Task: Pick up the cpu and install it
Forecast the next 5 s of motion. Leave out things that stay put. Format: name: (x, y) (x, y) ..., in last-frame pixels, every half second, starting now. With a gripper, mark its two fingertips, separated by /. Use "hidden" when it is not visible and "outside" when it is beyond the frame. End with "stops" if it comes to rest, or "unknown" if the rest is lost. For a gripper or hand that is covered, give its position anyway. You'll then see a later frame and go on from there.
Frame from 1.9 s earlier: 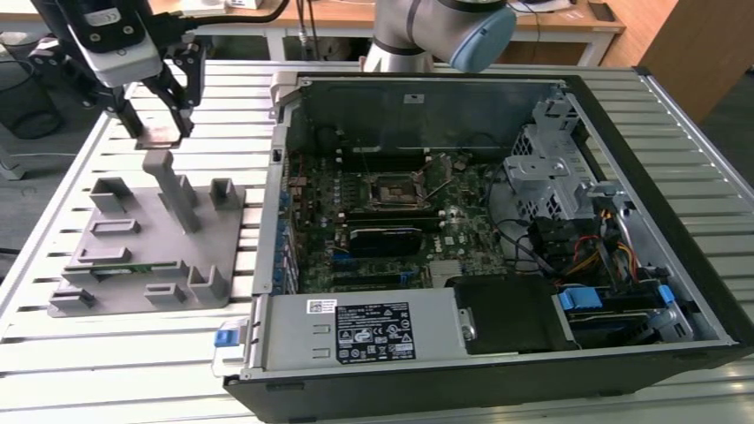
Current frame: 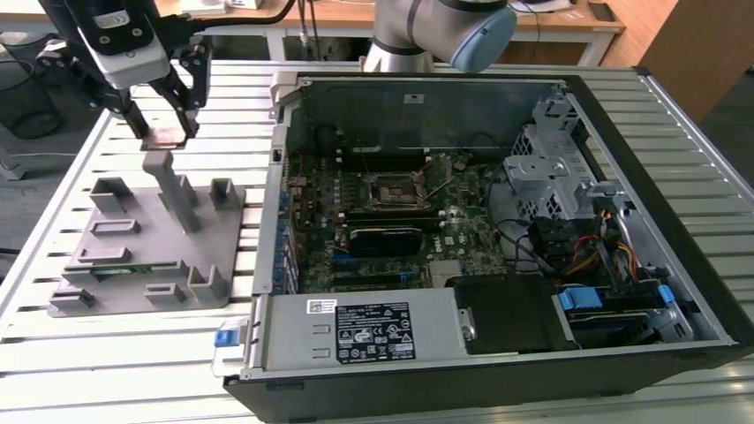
square silver CPU: (164, 138) (166, 138) (167, 139) (169, 139) (171, 139) (174, 139) (177, 139) (181, 139) (185, 139) (188, 139) (191, 139)
gripper: (194, 143)/(152, 144) (196, 144)/(153, 145) (197, 144)/(155, 145) (198, 144)/(156, 145) (201, 144)/(159, 145) (204, 144)/(162, 146) (207, 145)/(165, 146) (211, 145)/(169, 146) (214, 145)/(173, 146) stops

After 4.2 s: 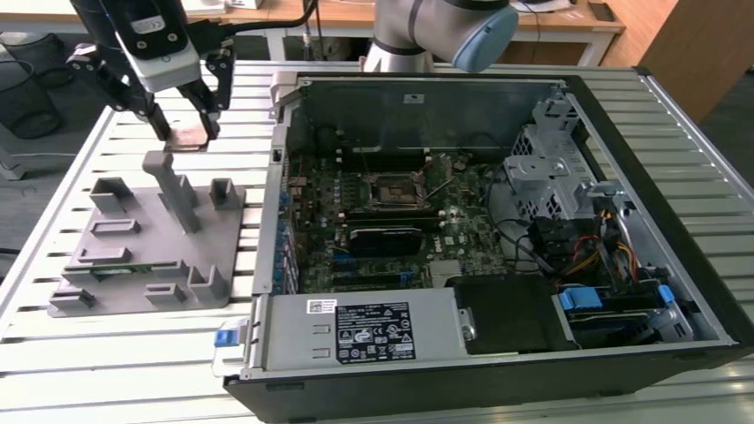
square silver CPU: (186, 139) (190, 139) (192, 139) (194, 139) (197, 139) (199, 139) (201, 139) stops
gripper: (216, 145)/(174, 146) (218, 145)/(177, 146) (220, 145)/(179, 146) (223, 145)/(182, 146) (225, 145)/(184, 146) (228, 145)/(186, 146) (229, 145)/(188, 146) stops

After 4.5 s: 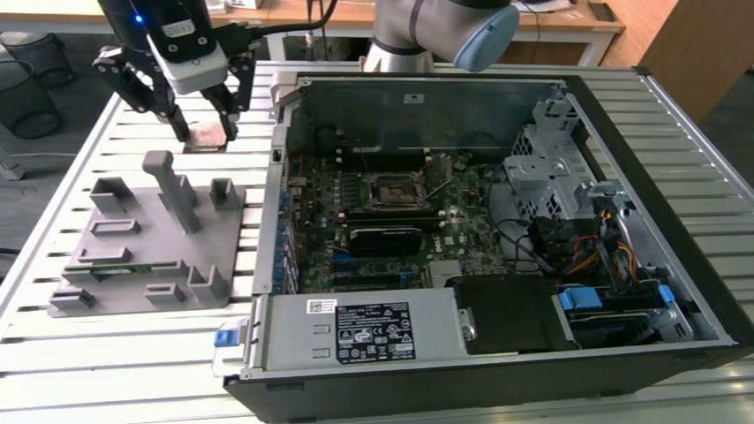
square silver CPU: (205, 139) (207, 139) (210, 139) (212, 139) (214, 139) (217, 139) (220, 139) (224, 139) (228, 139) (231, 139) (241, 138)
gripper: (233, 146)/(192, 147) (235, 146)/(194, 147) (237, 146)/(196, 147) (239, 146)/(199, 147) (242, 146)/(201, 147) (245, 146)/(204, 147) (248, 146)/(207, 148) (251, 147)/(211, 148) (254, 147)/(214, 148) (259, 146)/(219, 147) (269, 146)/(230, 147)

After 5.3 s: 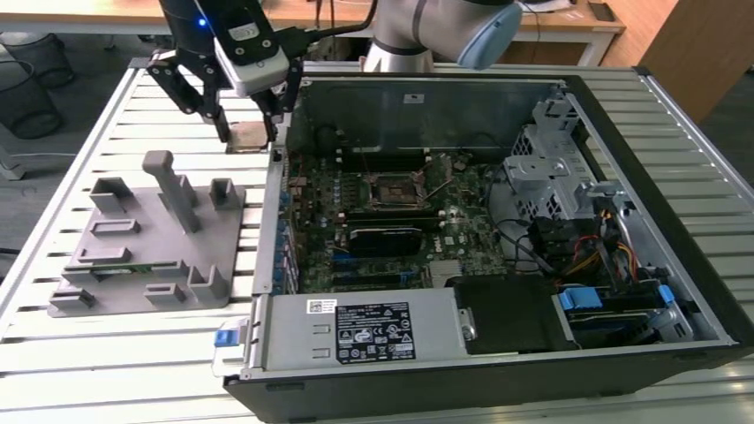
square silver CPU: (246, 138) (250, 136) (254, 134) (270, 133) (285, 133) (299, 132) (311, 131) (323, 129) (334, 128) (345, 126) (356, 124)
gripper: (272, 146)/(232, 147) (272, 143)/(233, 144) (280, 142)/(241, 143) (296, 141)/(256, 142) (309, 141)/(270, 142) (321, 140)/(283, 141) (333, 139)/(294, 140) (345, 137)/(307, 138) (360, 136)/(323, 137) (371, 133)/(334, 134) (378, 131)/(341, 132)

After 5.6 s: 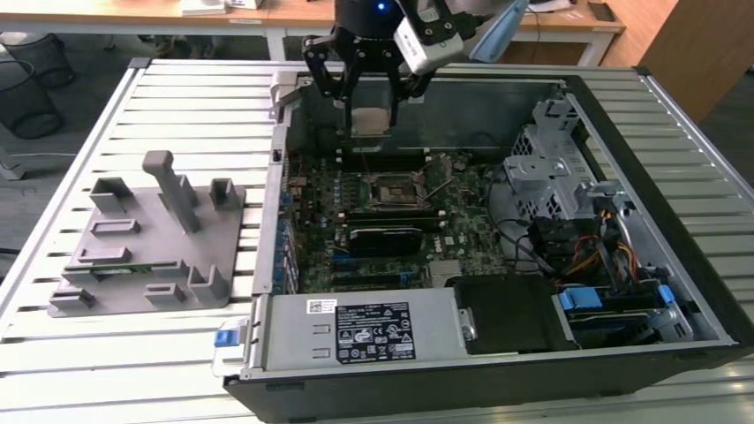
gripper: (389, 129)/(352, 130) (397, 128)/(361, 129) (402, 129)/(366, 129) (403, 130)/(367, 129) (404, 131)/(367, 129) (404, 133)/(368, 128) stops

